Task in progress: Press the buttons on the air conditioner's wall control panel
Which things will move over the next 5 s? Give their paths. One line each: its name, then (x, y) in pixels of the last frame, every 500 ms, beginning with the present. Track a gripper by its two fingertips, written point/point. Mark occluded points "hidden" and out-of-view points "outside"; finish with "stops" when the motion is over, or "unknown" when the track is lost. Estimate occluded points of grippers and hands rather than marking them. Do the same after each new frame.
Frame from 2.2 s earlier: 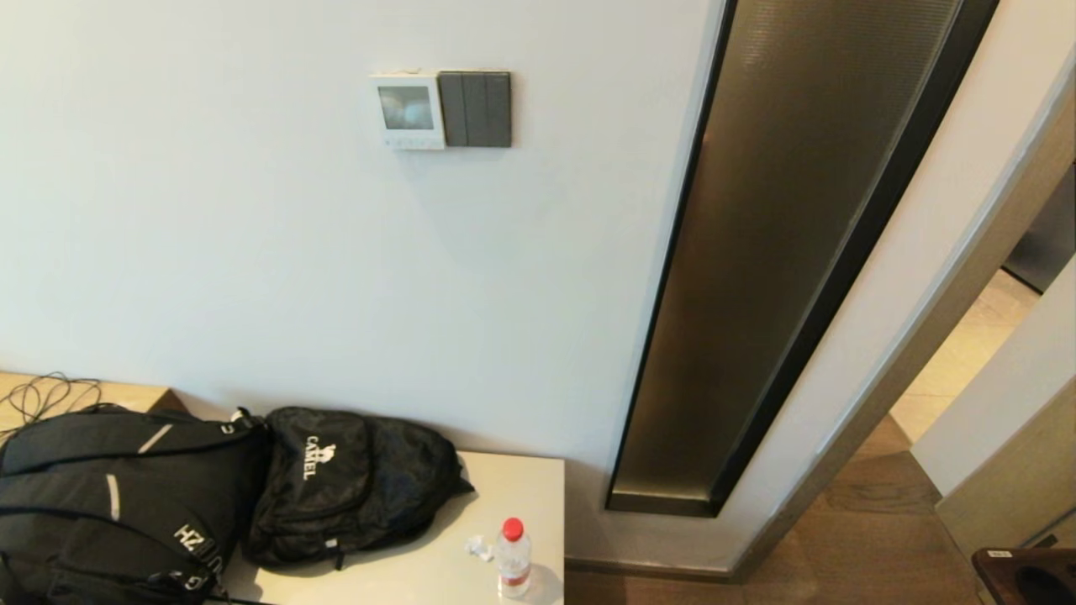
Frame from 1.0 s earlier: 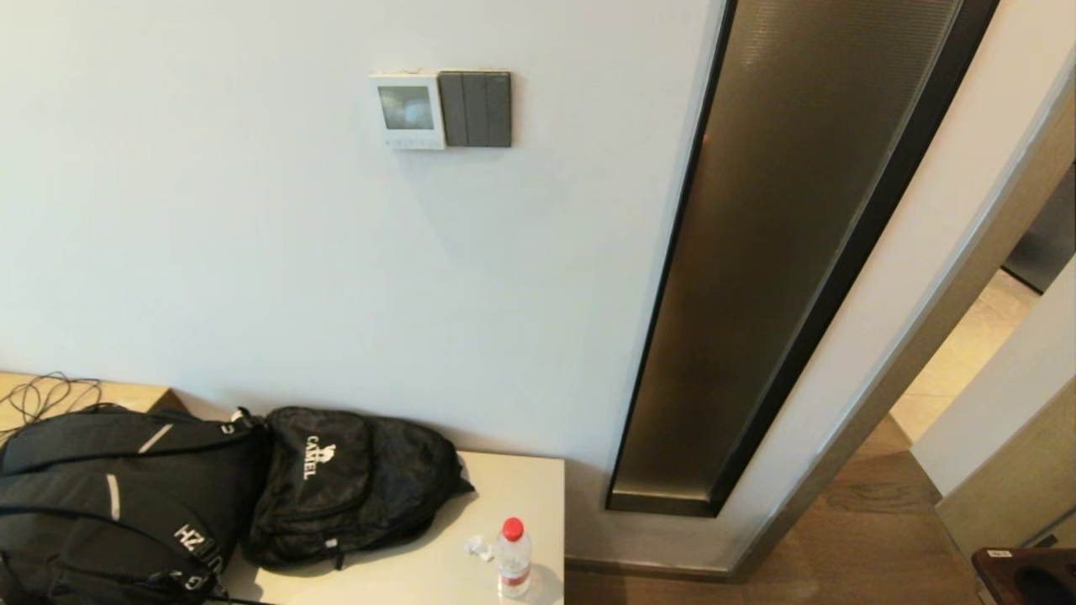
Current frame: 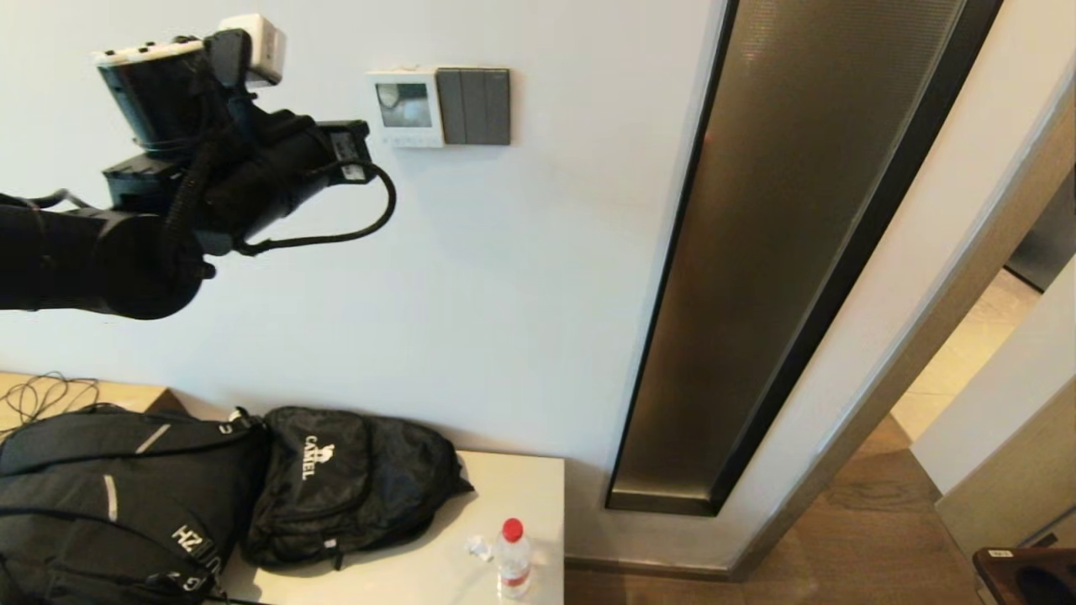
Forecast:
robot's left gripper: (356, 112)/(357, 112) (421, 132)/(422, 132) (441, 139)/(442, 139) (445, 137)/(446, 137) (432, 135)/(433, 134) (425, 134)/(427, 134) (423, 129)/(424, 129) (412, 132)/(413, 132) (395, 133)/(396, 133) (387, 137)/(388, 137) (375, 133)/(377, 133)

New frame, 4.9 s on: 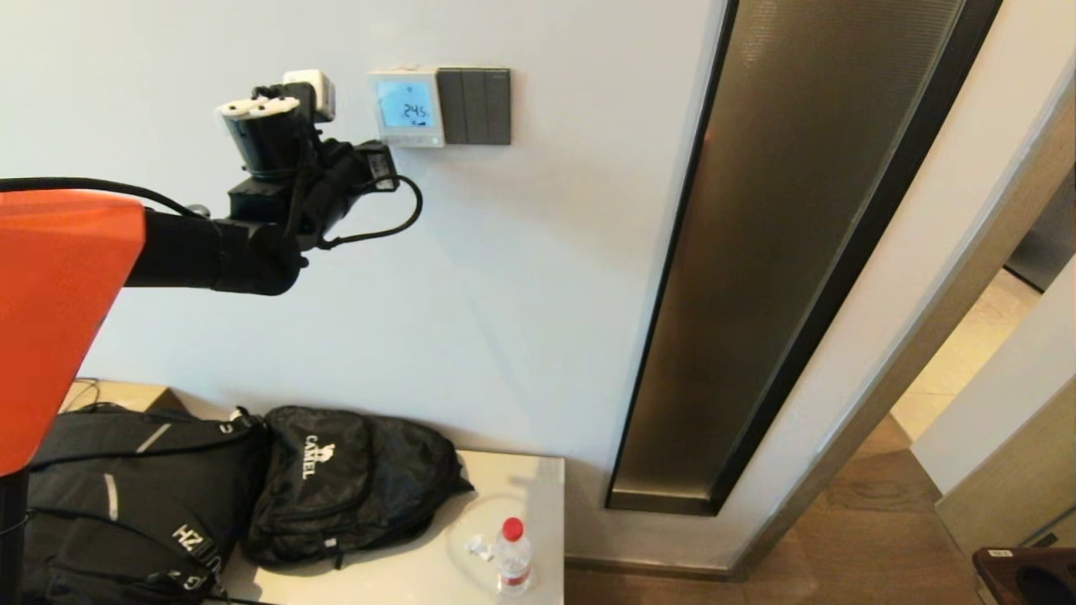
robot's left gripper: (376, 133)/(377, 133) (377, 132)/(378, 132) (379, 131)/(380, 131) (379, 134)/(380, 133) (374, 132)/(375, 132) (375, 128)/(376, 128) (403, 135)/(405, 135) (417, 131)/(418, 131) (421, 135)/(422, 135) (422, 138)/(424, 138) (415, 131)/(417, 131)

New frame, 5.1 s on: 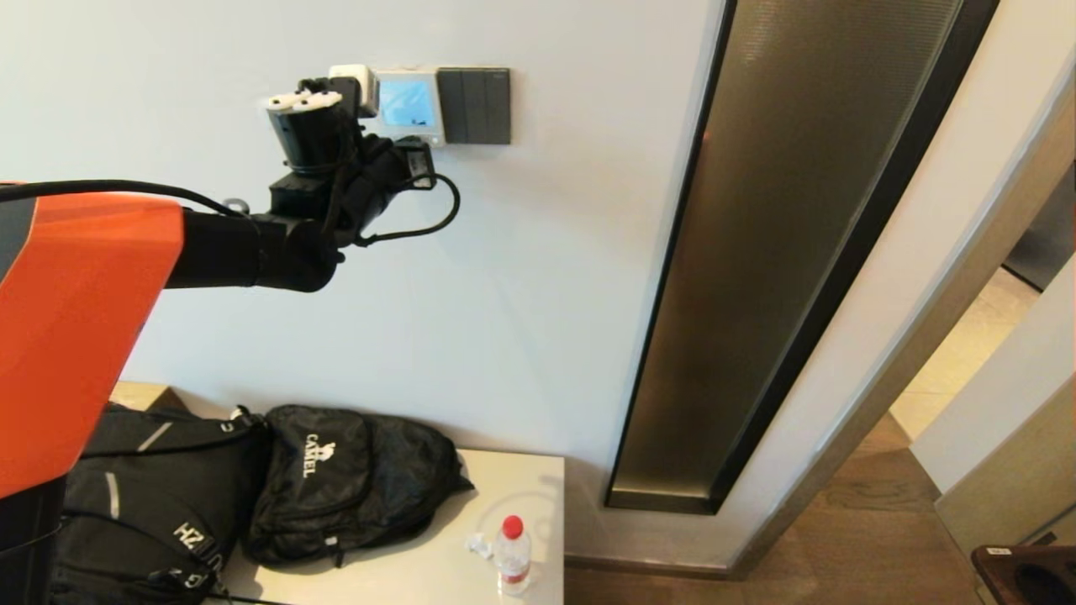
robot's left gripper: (414, 129)/(415, 129) (412, 130)/(414, 130) (417, 136)/(418, 136) (416, 136)/(417, 136) (398, 122)/(400, 122) (313, 140)/(314, 140) (189, 211)/(191, 211) (42, 346)/(45, 346) outside outside outside

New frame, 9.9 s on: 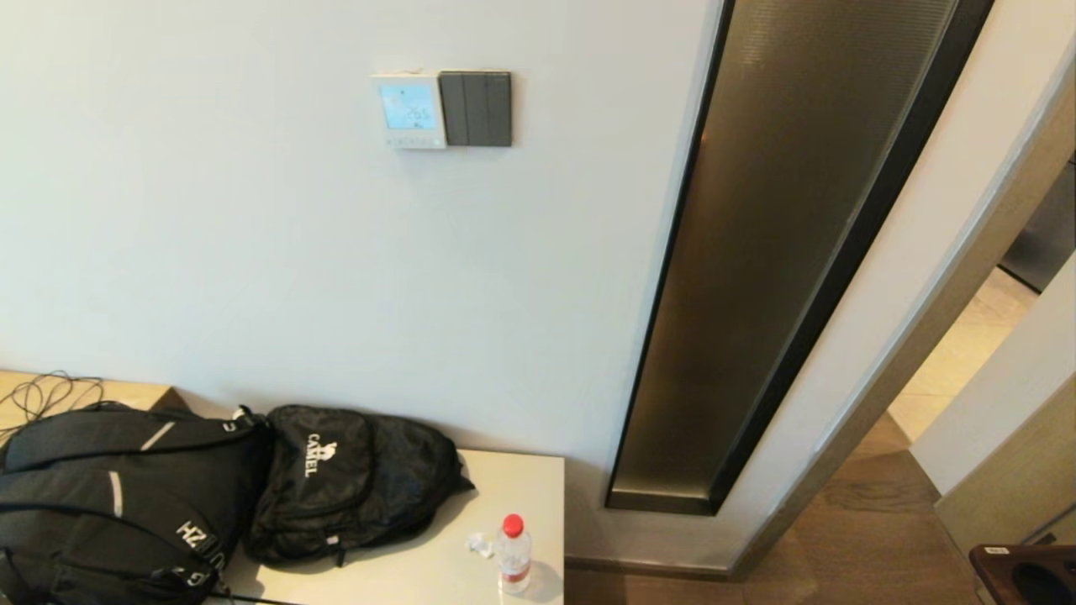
robot's left gripper: outside outside (168, 68)/(170, 68) (323, 115)/(325, 115) (401, 120)/(402, 120) (447, 134)/(448, 135) (453, 131)/(455, 131) (438, 129)/(439, 129) (438, 133)/(439, 133) (431, 134)/(433, 134) (427, 127)/(429, 127)

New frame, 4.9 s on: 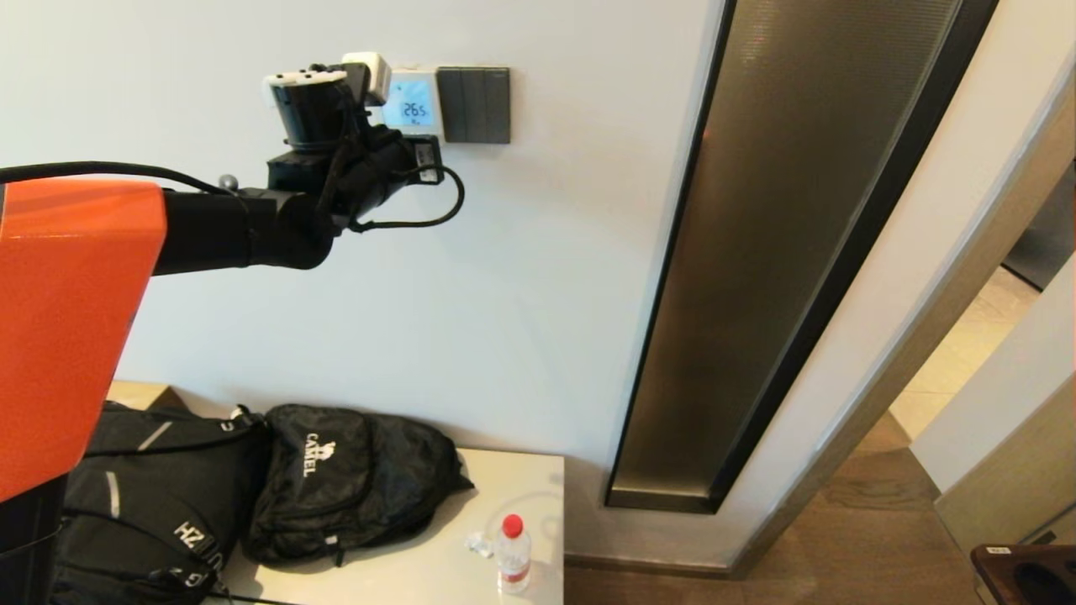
robot's left gripper: (427, 128)/(429, 128) (427, 125)/(428, 125) (430, 132)/(431, 132) (430, 132)/(431, 132) (424, 134)/(425, 135) (389, 182)/(390, 183) (220, 307)/(222, 307) (29, 436)/(32, 436) outside outside outside

